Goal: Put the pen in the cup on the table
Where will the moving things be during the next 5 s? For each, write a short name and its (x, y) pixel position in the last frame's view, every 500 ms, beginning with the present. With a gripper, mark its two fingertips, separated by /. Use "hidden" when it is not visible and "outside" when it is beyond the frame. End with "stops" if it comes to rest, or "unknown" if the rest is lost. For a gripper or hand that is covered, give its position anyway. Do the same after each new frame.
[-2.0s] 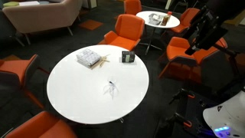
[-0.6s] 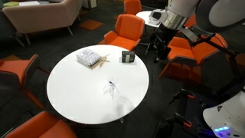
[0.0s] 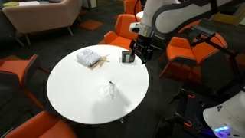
gripper: (132, 55)/(142, 63) (124, 64)/(134, 70) (123, 63)/(134, 70) (119, 69)/(127, 74) (112, 72)/(119, 77) (111, 76)/(116, 79) (112, 78)/(115, 80) (112, 80)/(115, 82) (110, 79)/(113, 81) stops

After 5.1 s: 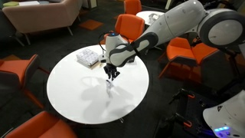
blue-capped pen: (109, 83) (109, 83) (109, 83) (109, 83) (109, 83) (109, 83) (109, 83) (108, 80) (108, 76) (115, 75) (125, 81)
gripper: (110, 79)/(112, 80) (109, 78)/(111, 80) (109, 77)/(110, 78) (108, 79)/(110, 80) (107, 81)/(108, 81) (107, 82)/(108, 83) (107, 82)/(107, 83) (105, 78)/(105, 78) (103, 75)/(103, 75) (112, 74)/(112, 74) (124, 82)/(125, 82)

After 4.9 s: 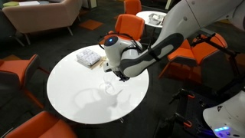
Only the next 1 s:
blue-capped pen: (125, 80) (129, 86) (129, 95)
gripper: (123, 81)/(124, 81) (129, 86)/(130, 86) (128, 90)/(132, 91)

